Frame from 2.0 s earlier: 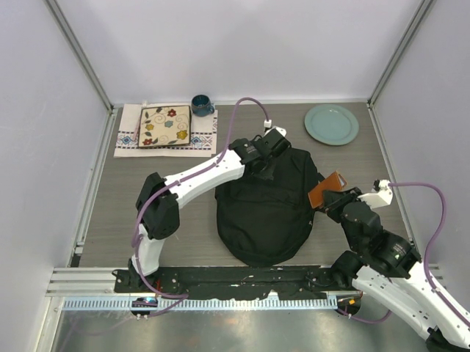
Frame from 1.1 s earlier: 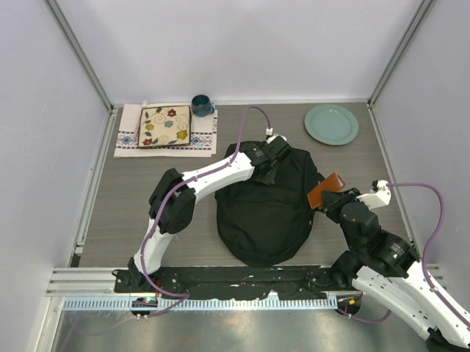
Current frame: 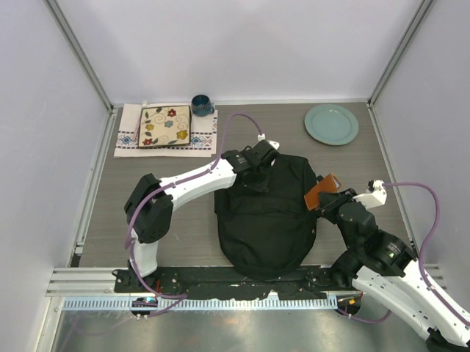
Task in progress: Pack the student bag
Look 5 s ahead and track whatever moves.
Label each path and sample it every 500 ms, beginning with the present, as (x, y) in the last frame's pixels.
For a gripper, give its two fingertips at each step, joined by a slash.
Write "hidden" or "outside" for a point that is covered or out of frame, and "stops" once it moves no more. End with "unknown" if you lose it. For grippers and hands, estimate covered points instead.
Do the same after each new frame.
brown leather wallet: (322, 191) (322, 189) (321, 187) (322, 189) (323, 191) (322, 191) (320, 192) (306, 194) (285, 197) (272, 201) (265, 207)
robot's left gripper: (264, 189)/(264, 190) (263, 167)/(263, 167) (260, 186)/(264, 188) (260, 196)/(271, 209) (256, 196)/(269, 215) (266, 204)/(267, 206) (264, 197)/(264, 197) (262, 190)/(263, 190) (264, 183)/(264, 183) (261, 181)/(261, 181) (259, 175)/(259, 175)
robot's right gripper: (320, 194)/(323, 196) (291, 197)/(293, 198) (319, 189)/(321, 191) (323, 191)/(326, 194) (321, 193)/(323, 195) (320, 194)/(322, 196) (318, 194)/(320, 196) (310, 196)/(312, 198) (284, 199)/(286, 201) (271, 199)/(272, 200) (264, 211)/(265, 213)

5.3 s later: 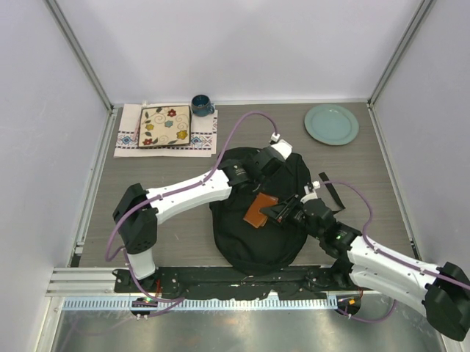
brown leather wallet: (261, 210) (268, 214) (276, 217) (284, 220) (289, 216) (277, 209) (264, 203) (261, 199) (271, 187) (261, 180) (260, 179)
robot's left gripper: (259, 175)/(259, 175) (257, 177)/(267, 186) (257, 187)/(267, 198) (252, 180)/(263, 191) (259, 185)/(259, 186) (260, 179)/(261, 179) (258, 178)/(259, 178) (258, 176)/(258, 176) (263, 177)/(263, 177) (262, 174)/(262, 175) (257, 173)/(257, 173)
robot's right gripper: (262, 211)/(263, 213) (270, 216)/(271, 219) (273, 220)/(275, 222) (287, 223)/(288, 225) (290, 218)/(292, 221) (277, 210)/(278, 212) (260, 204)/(261, 207) (264, 199)/(265, 201) (274, 184)/(274, 187) (258, 173)/(259, 175) (256, 176)/(263, 183)

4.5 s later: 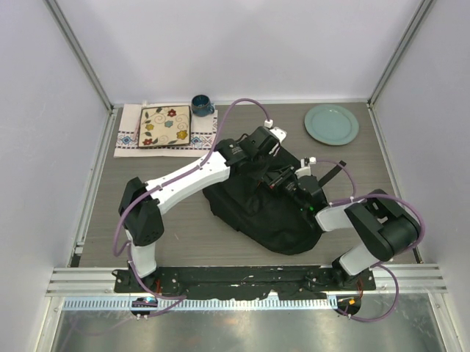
black backpack: (264, 199) (263, 198) (263, 197) (263, 197) (264, 197) (264, 195) (266, 194) (268, 196) (257, 199) stops
robot's left gripper: (261, 174)/(261, 174) (257, 173)/(257, 173) (257, 173)/(257, 173) (256, 175)/(257, 175) (257, 176)/(257, 176) (235, 170)/(256, 178) (206, 204)/(229, 203) (223, 206)/(243, 199) (217, 193)/(219, 191) stops
robot's right gripper: (257, 173)/(258, 174) (256, 176)/(264, 183) (267, 187)/(272, 191) (261, 181)/(261, 181) (256, 178)/(259, 180) (293, 177)/(308, 186) (311, 186)/(329, 196) (306, 202)/(316, 208) (293, 221)/(296, 223) (273, 175)/(285, 179) (225, 184)/(236, 181)

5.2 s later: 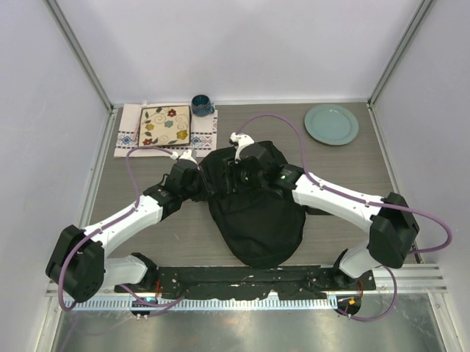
black backpack: (254, 201) (254, 201) (254, 201) (254, 201) (254, 201) (254, 201) (257, 200) (261, 199) (247, 195) (239, 194) (242, 196)
robot's left gripper: (216, 190)/(217, 190) (217, 190)/(217, 190) (217, 190)/(217, 190) (216, 190)/(217, 190) (216, 190)/(217, 190) (216, 189)/(217, 189) (216, 202)/(227, 193) (231, 208)/(233, 206) (213, 197)/(213, 197) (198, 194)/(198, 193) (202, 190)/(202, 189)
robot's right gripper: (220, 185)/(231, 181) (220, 193)/(230, 189) (219, 196)/(229, 191) (227, 194)/(228, 194) (233, 186)/(234, 186) (244, 181)/(245, 181) (243, 183)/(244, 183) (245, 187)/(245, 187) (257, 177)/(257, 177) (267, 169)/(268, 169) (277, 173)/(277, 173)

